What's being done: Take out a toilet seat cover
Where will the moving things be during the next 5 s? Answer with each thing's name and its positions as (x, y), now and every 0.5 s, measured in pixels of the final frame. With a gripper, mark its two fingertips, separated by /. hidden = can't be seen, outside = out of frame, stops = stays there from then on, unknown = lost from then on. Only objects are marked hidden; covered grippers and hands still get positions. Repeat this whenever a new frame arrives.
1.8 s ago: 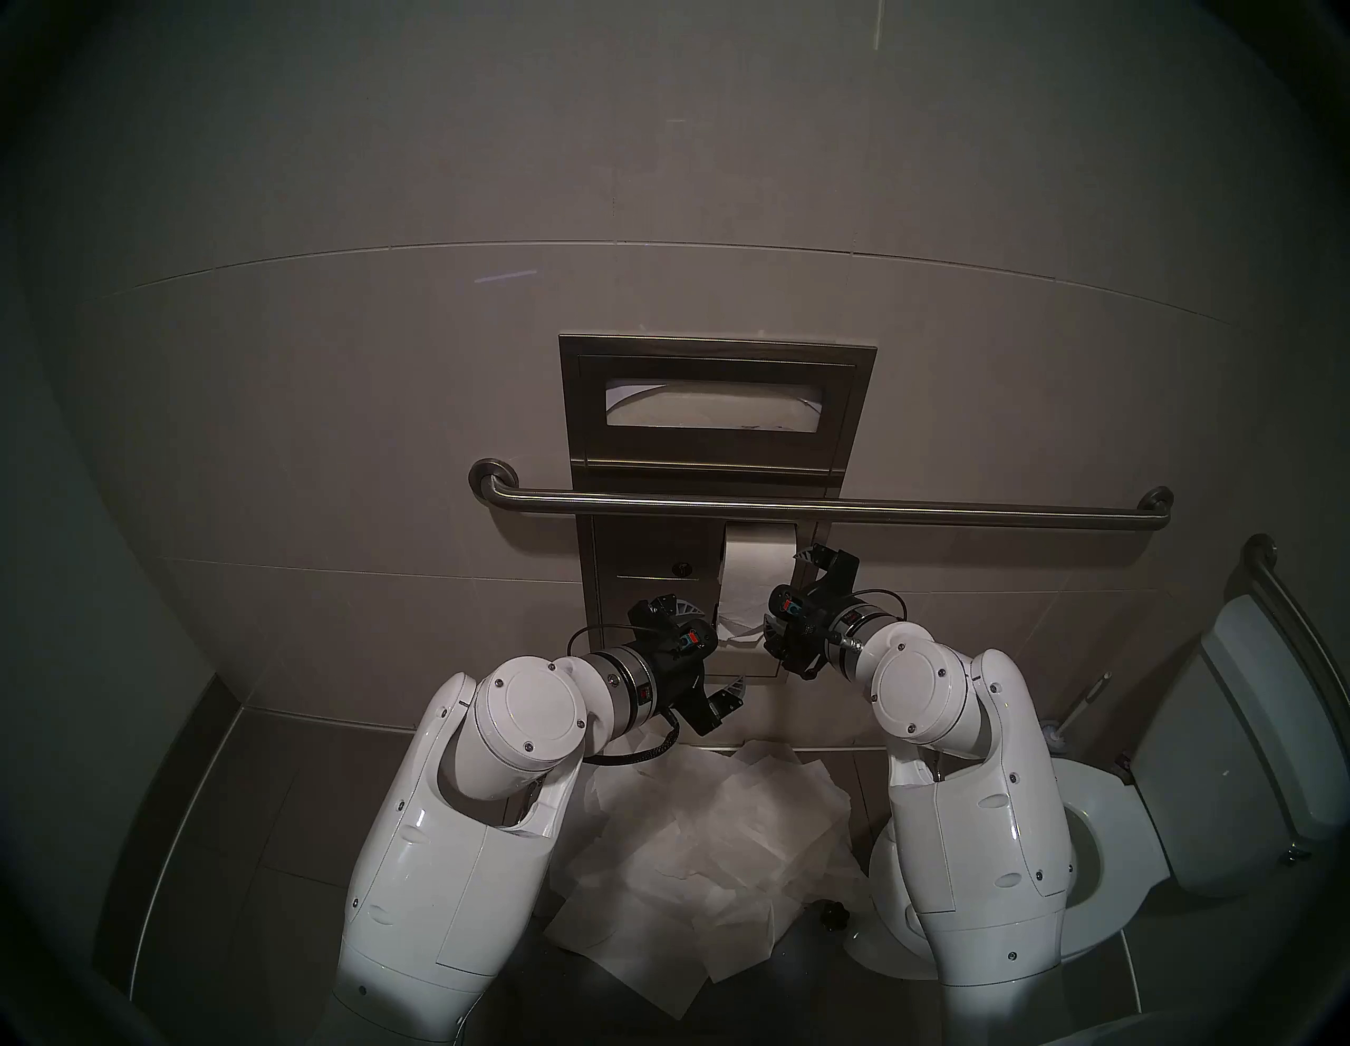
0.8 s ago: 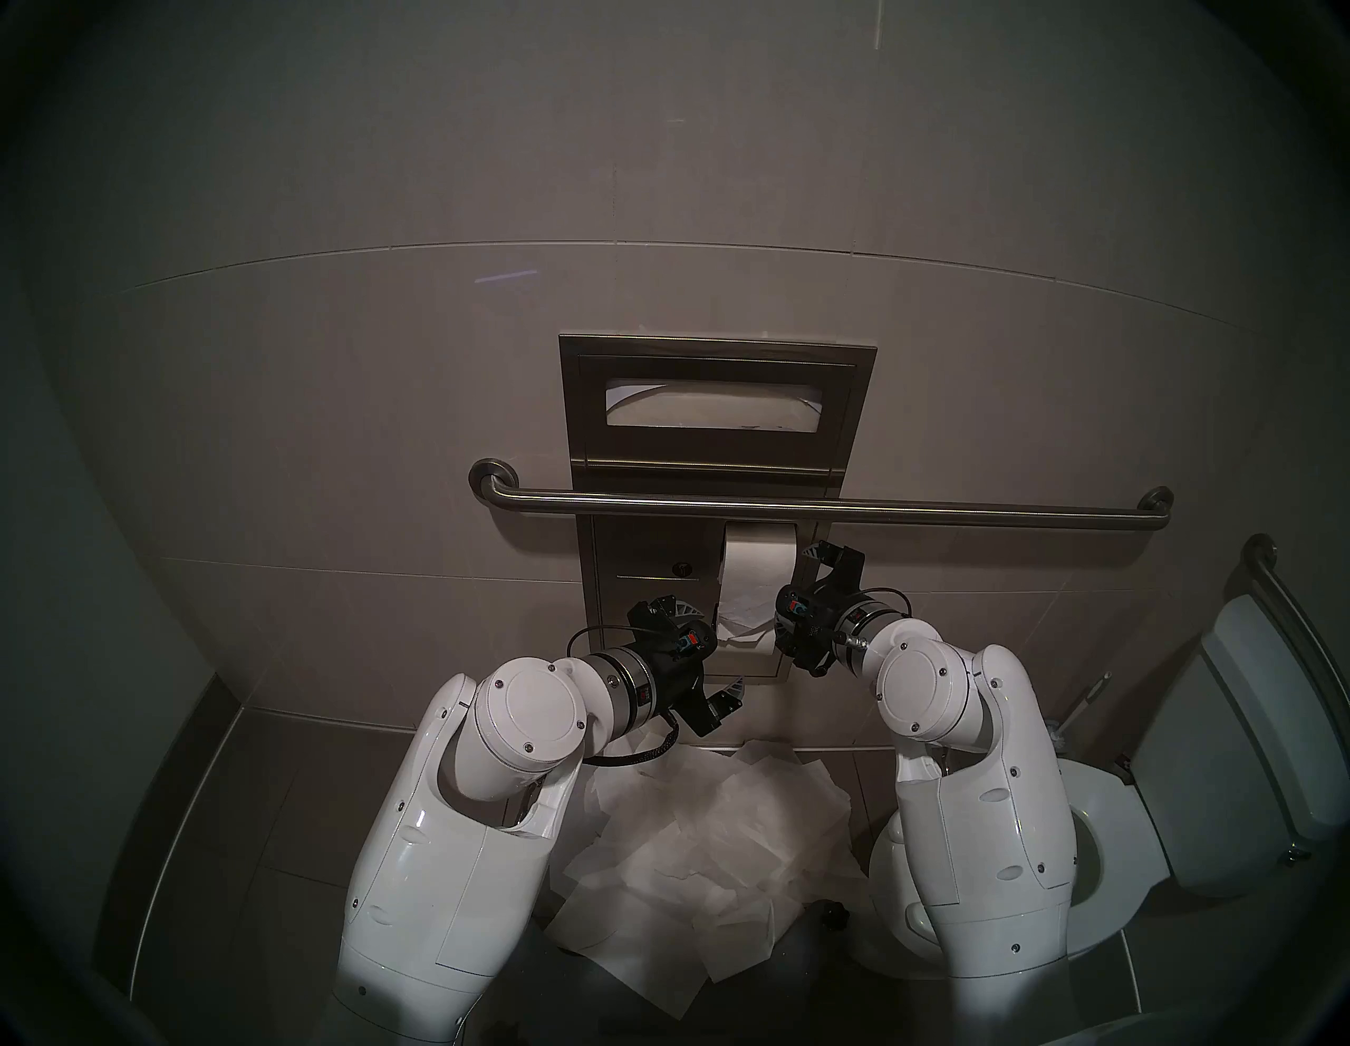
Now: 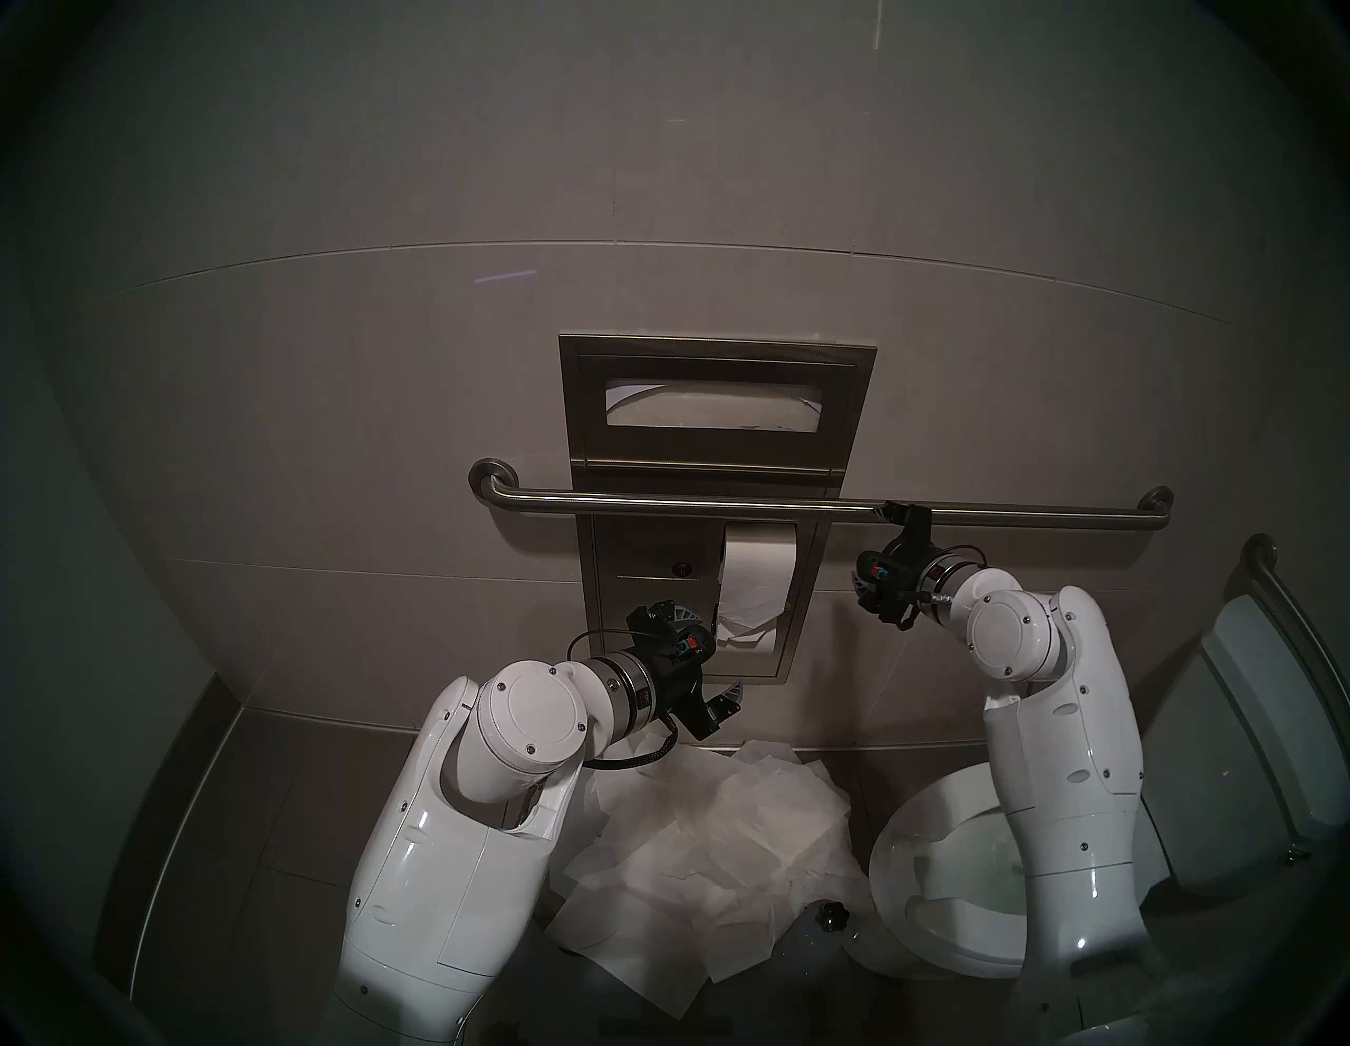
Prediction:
robot's right gripper: (886, 522)/(869, 579) (886, 489)/(871, 545) (842, 440)/(820, 496) (818, 422)/(793, 476) (810, 398)/(782, 451) (806, 393)/(778, 444) (777, 400)/(749, 449) (723, 393)/(697, 443) (724, 404)/(690, 445) (717, 417)/(674, 446) (687, 417)/(660, 433)

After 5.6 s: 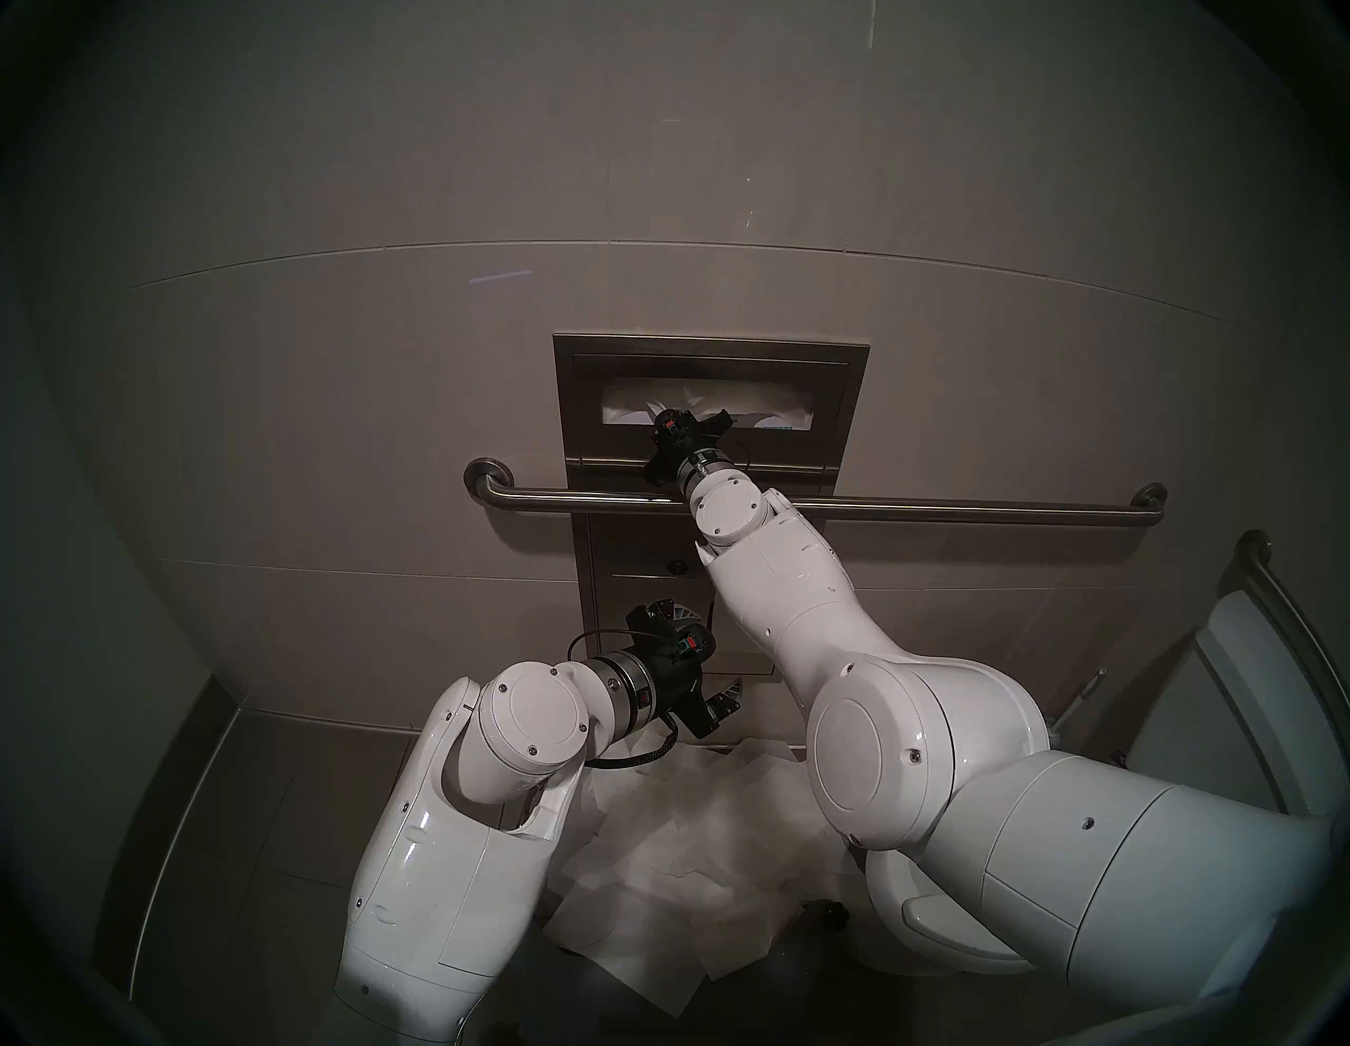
robot's right gripper: (677, 420)/(665, 429) (634, 391)/(633, 392) (645, 362)/(644, 363) (703, 377)/(664, 418) (721, 418)/(681, 454) (711, 416)/(674, 454) (689, 422)/(688, 423) (696, 394)/(695, 395) (701, 393)/(700, 394) (720, 397)/(719, 398) (729, 413)/(728, 414)

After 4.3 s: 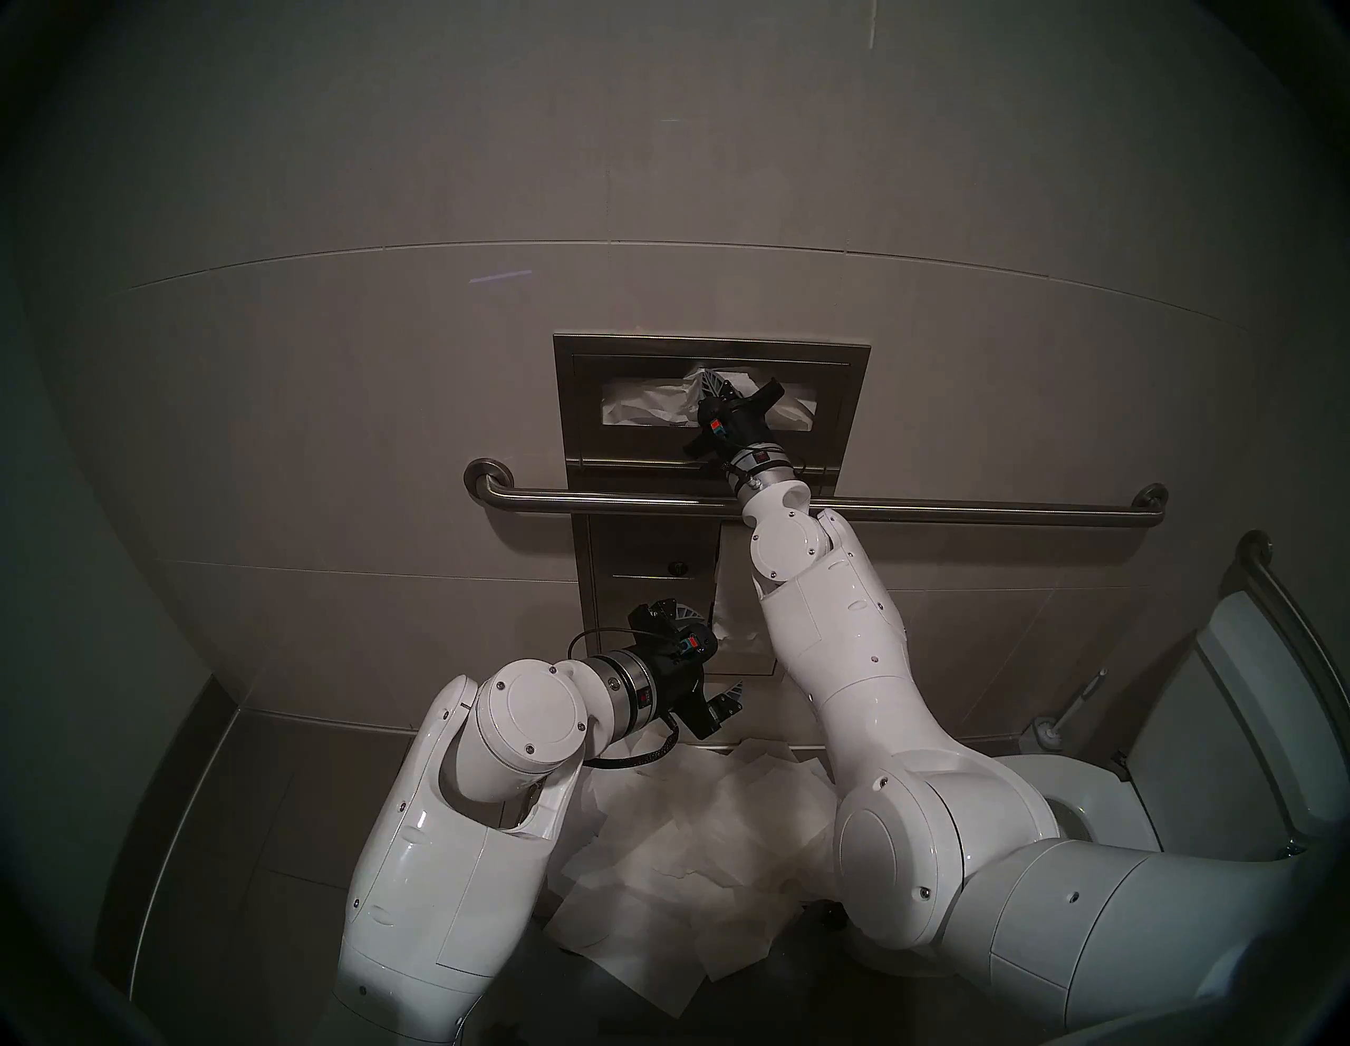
robot's left gripper: (687, 624)/(724, 685) (687, 624)/(724, 684) (687, 624)/(724, 684) (687, 624)/(724, 684) (687, 624)/(724, 684) (687, 624)/(724, 684) (687, 624)/(724, 684) (686, 624)/(723, 684) (604, 627)/(635, 684) (540, 579)/(564, 636) (522, 534)/(537, 595)
robot's right gripper: (715, 387)/(714, 388) (727, 407)/(726, 408) (731, 426)/(730, 427) (738, 440)/(737, 441) stops

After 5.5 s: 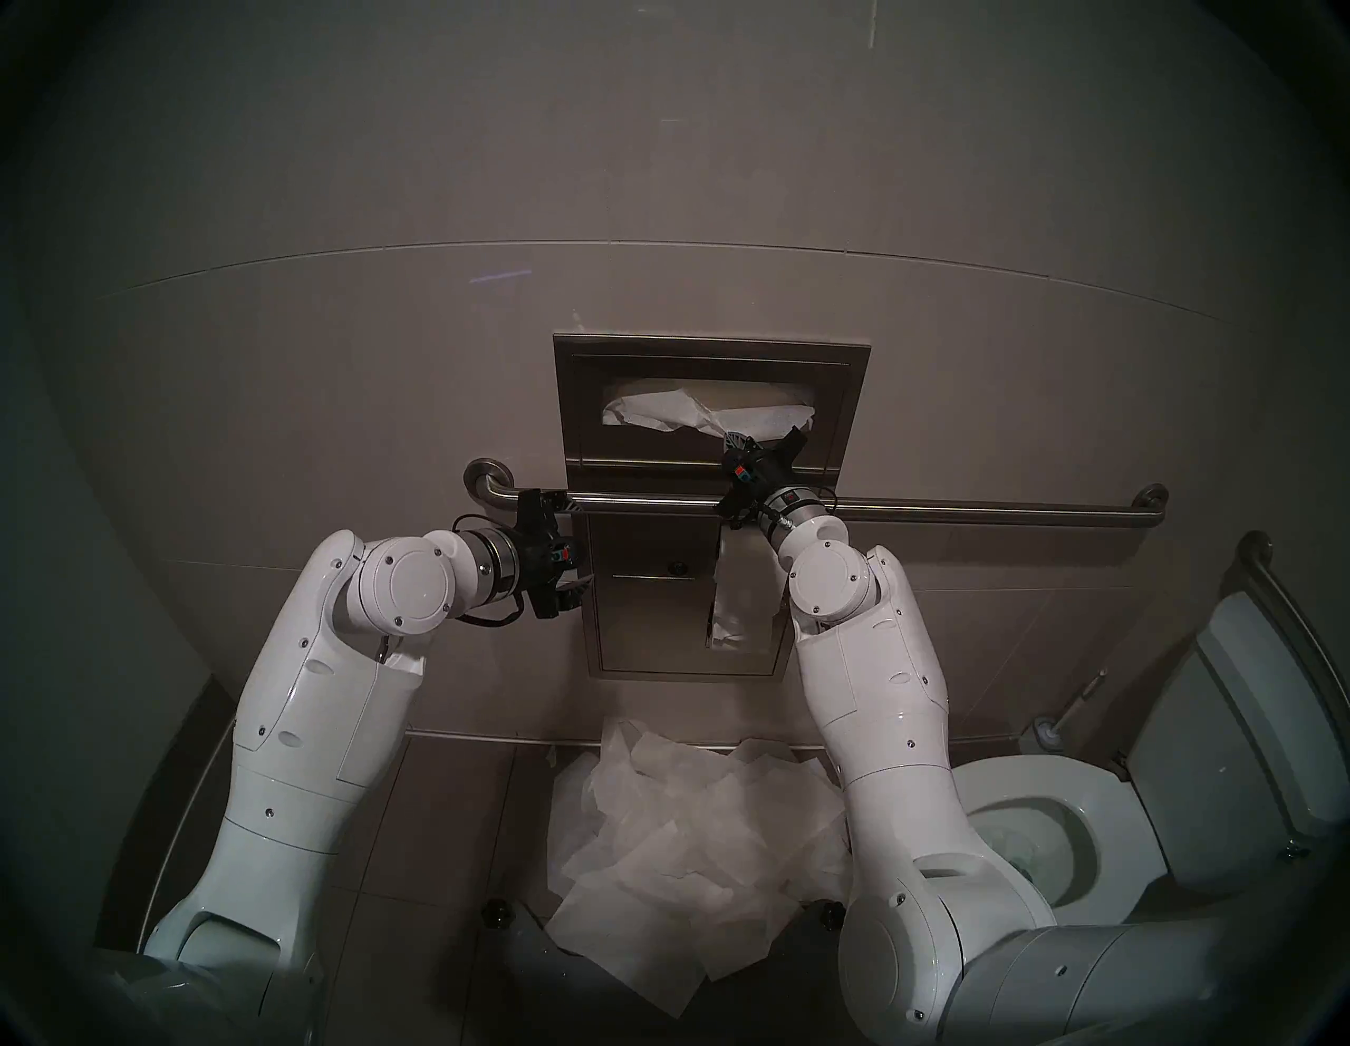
robot's left gripper: (567, 513)/(576, 576) (573, 450)/(596, 511) (580, 429)/(607, 486) (593, 398)/(622, 454) (585, 397)/(612, 451) (609, 377)/(632, 435) (635, 393)/(650, 451) (616, 371)/(628, 430) (623, 387)/(631, 444) (632, 387)/(639, 443) (633, 391)/(637, 428)

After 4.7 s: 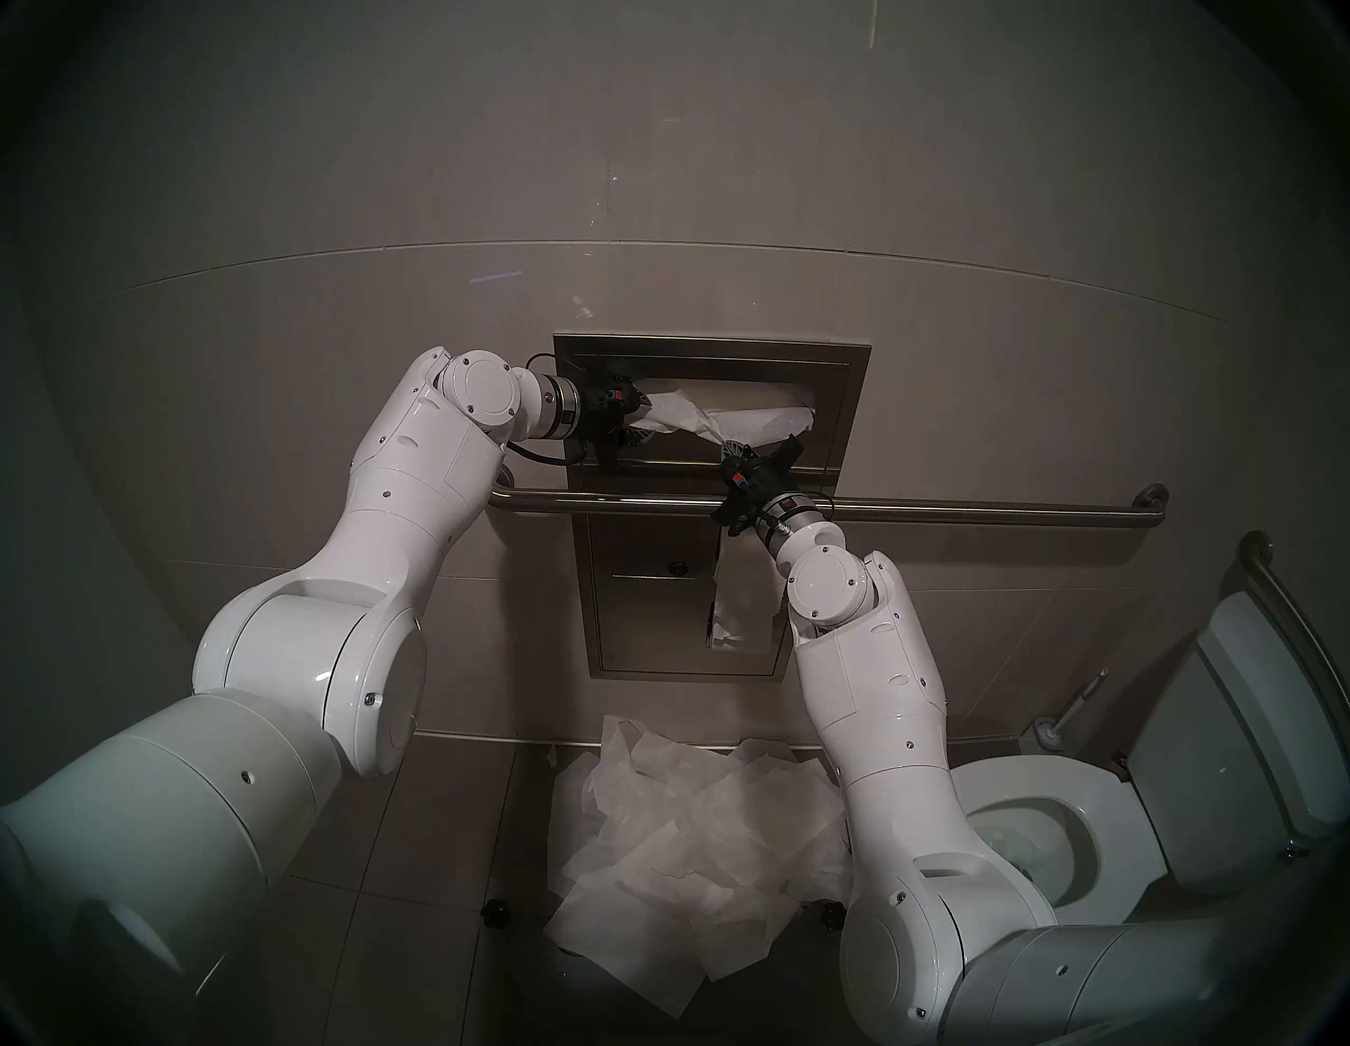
robot's left gripper: (632, 384)/(639, 440) (635, 395)/(638, 437) (637, 383)/(639, 422) (637, 400)/(637, 402) (637, 397)/(637, 399) (651, 398)/(651, 400) (660, 413)/(660, 415) (640, 405)/(640, 407) (647, 404)/(647, 407) stops
robot's right gripper: (737, 456)/(736, 457) (737, 455)/(736, 456) (737, 455)/(736, 456) (737, 454)/(736, 456) (737, 453)/(736, 454) (739, 449)/(738, 450) (740, 446)/(739, 447) (740, 446)/(739, 447) (740, 445)/(739, 446) (742, 436)/(741, 437) (751, 406)/(750, 407)

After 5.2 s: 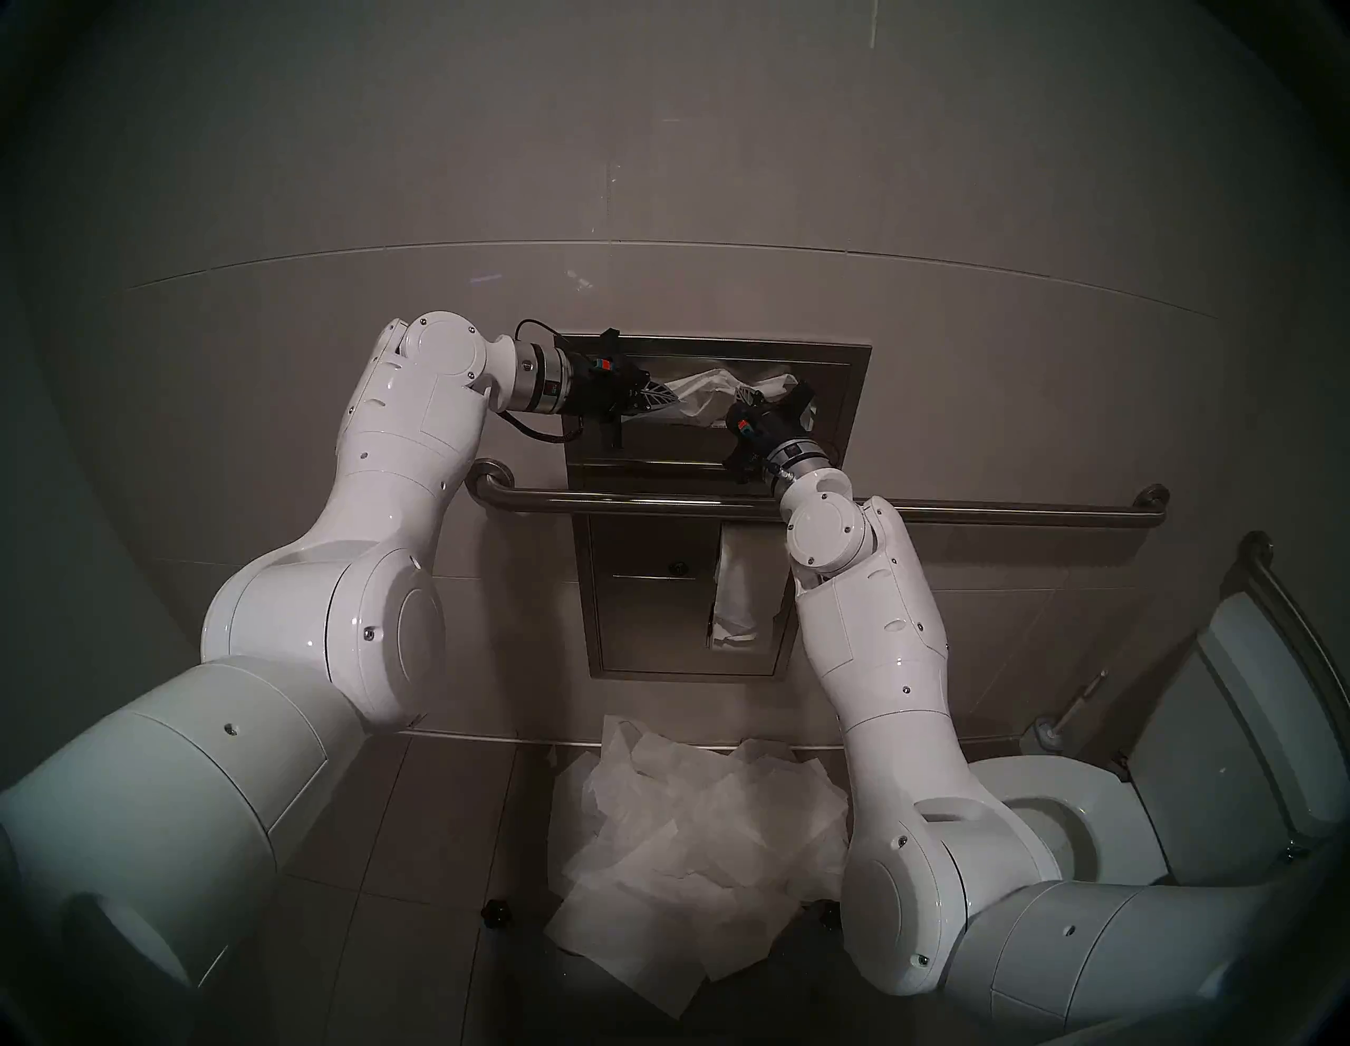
white paper toilet seat cover: (721, 394) (713, 382) (709, 369) (711, 364) (713, 358) (715, 358) (715, 380) (718, 400) (723, 401) (717, 386) (715, 384)
robot's left gripper: (654, 391)/(654, 394) (645, 374)/(645, 377) (650, 350)/(650, 352) (655, 328)/(655, 330) (661, 317)/(661, 320) (697, 340)/(697, 343) (691, 364)/(691, 366) (683, 374)/(683, 377) (684, 383)/(684, 385) (684, 366)/(685, 368) (660, 371)/(660, 374)
robot's right gripper: (750, 401)/(749, 403) (750, 378)/(749, 379) (750, 374)/(749, 376) (751, 372)/(750, 373) (750, 369)/(749, 370) (762, 363)/(761, 365) (748, 425)/(748, 427) (760, 444)/(759, 445) (774, 417)/(773, 418) (766, 404)/(765, 405) (762, 409)/(761, 411)

